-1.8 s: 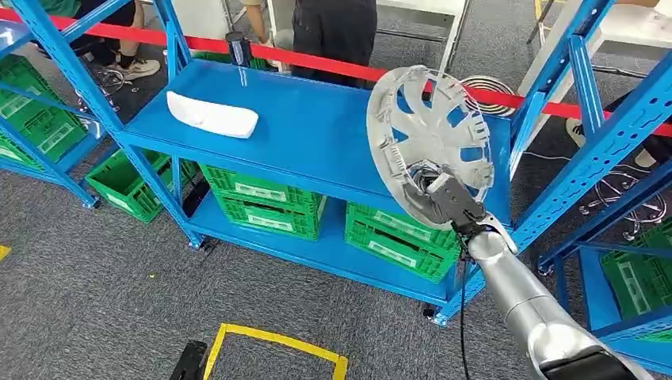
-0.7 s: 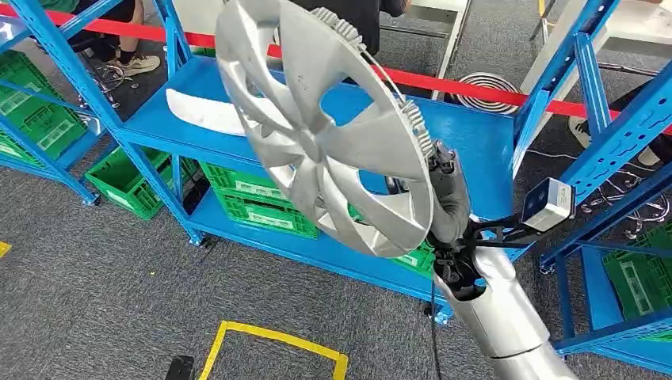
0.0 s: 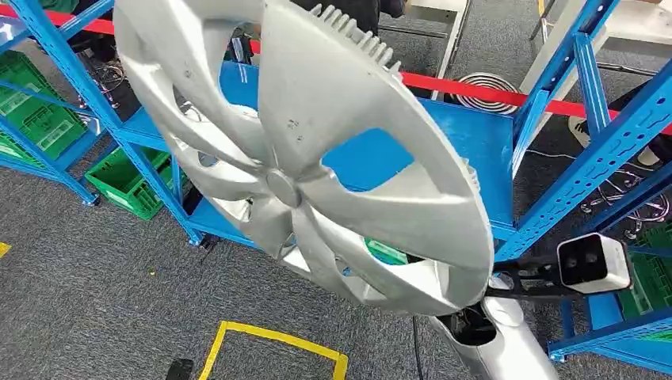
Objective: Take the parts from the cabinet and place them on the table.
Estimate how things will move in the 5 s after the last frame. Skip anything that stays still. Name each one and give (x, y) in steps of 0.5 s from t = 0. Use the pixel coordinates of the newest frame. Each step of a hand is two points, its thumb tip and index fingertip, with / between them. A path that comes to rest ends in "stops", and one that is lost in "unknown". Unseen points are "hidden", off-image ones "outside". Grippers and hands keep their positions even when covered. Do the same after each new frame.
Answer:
silver hubcap: (302, 142) (302, 152) (304, 164) (308, 182) (304, 187) (300, 193) (297, 198) stops
right robot hand: (436, 215)/(404, 210) (432, 229)/(400, 223) (427, 239)/(396, 233) (421, 239)/(392, 235) (416, 239)/(388, 235) (411, 239)/(383, 235) (407, 240)/(380, 236) (405, 241)/(378, 237) stops

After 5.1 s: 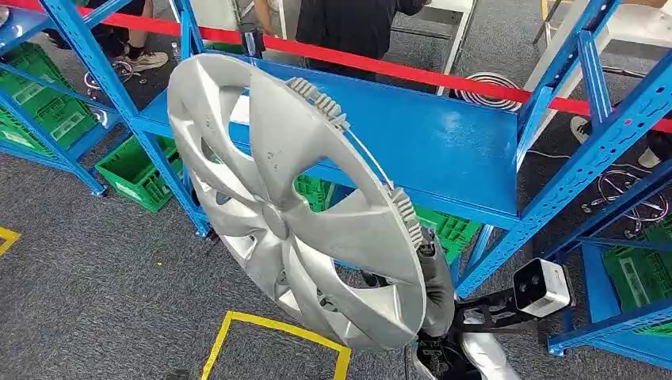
silver hubcap: (297, 203) (298, 198) (298, 198) (291, 200) (284, 205) (289, 200) (288, 208) (287, 205) (285, 206) (282, 210) (279, 214)
right robot hand: (402, 244)/(375, 239) (401, 240)/(374, 236) (400, 240)/(373, 235) (394, 239)/(366, 235) (390, 242)/(362, 239) (390, 239)/(363, 236) (391, 245)/(363, 241) (388, 242)/(361, 239) (385, 243)/(359, 240) (383, 246)/(356, 243) (382, 248)/(355, 246)

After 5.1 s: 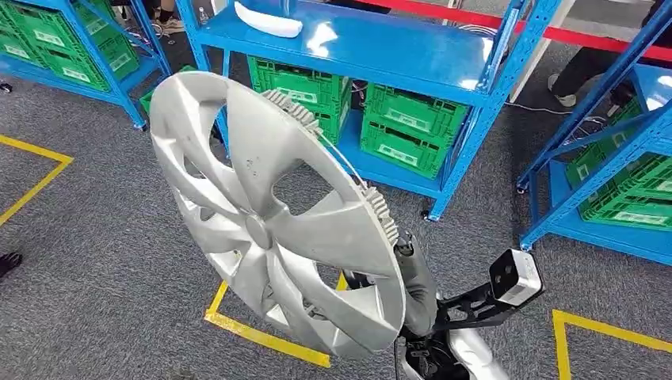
right robot hand: (382, 249)/(355, 247) (384, 250)/(357, 248) (385, 248)/(358, 246) (384, 248)/(357, 246) (383, 246)/(356, 244) (376, 246)/(351, 242) (374, 246)/(351, 241) (371, 246)/(350, 240) stops

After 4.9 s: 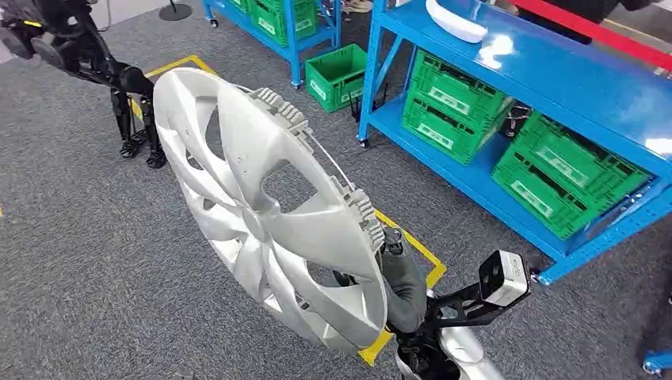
silver hubcap: (271, 208) (274, 208) (271, 208) (268, 201) (263, 199) (257, 198) (245, 198) (239, 197) (250, 196) (267, 195) (279, 189)
right robot hand: (369, 246)/(348, 239) (368, 247)/(348, 239) (368, 244)/(347, 237) (362, 240)/(344, 229) (355, 238)/(338, 227) (349, 237)/(332, 225) (341, 234)/(324, 220) (336, 230)/(319, 216) (340, 229)/(324, 216) (347, 226)/(332, 213) (347, 219)/(334, 205)

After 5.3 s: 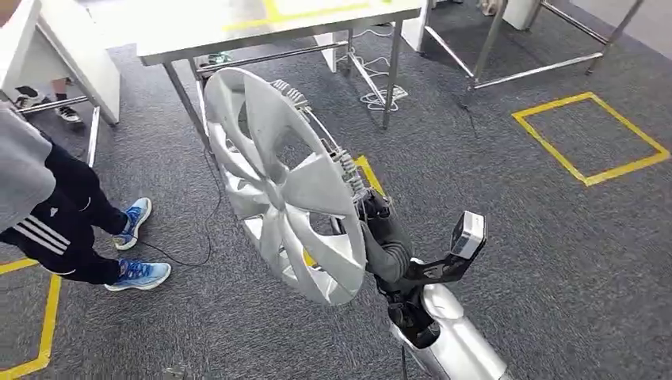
silver hubcap: (286, 186) (283, 160) (294, 144) (327, 105) (353, 82) (367, 74) (395, 64) (412, 59) (413, 61) (422, 65) (422, 69)
right robot hand: (348, 214)/(335, 200) (325, 188)/(325, 168) (307, 159)/(312, 137) (343, 116)/(350, 96) (379, 97)/(389, 78) (395, 93)/(405, 74) (423, 82)/(428, 62) (441, 76)/(444, 57) (440, 80)/(445, 61) (439, 89)/(446, 71) (445, 89)/(446, 71)

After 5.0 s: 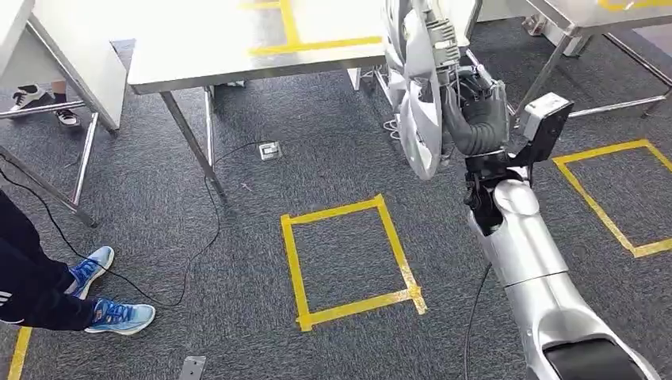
silver hubcap: (422, 69) (420, 76) (411, 74) (391, 71) (368, 70) (350, 71) (338, 70) (335, 66) (328, 67) (335, 74) (345, 76)
right robot hand: (445, 89)/(446, 71) (447, 99)/(447, 81) (439, 98)/(441, 80) (422, 94)/(426, 75) (403, 90)/(409, 70) (386, 89)/(393, 69) (375, 88)/(383, 67) (371, 86)/(380, 65) (366, 85)/(374, 65) (372, 93)/(380, 73) (380, 95)/(388, 76)

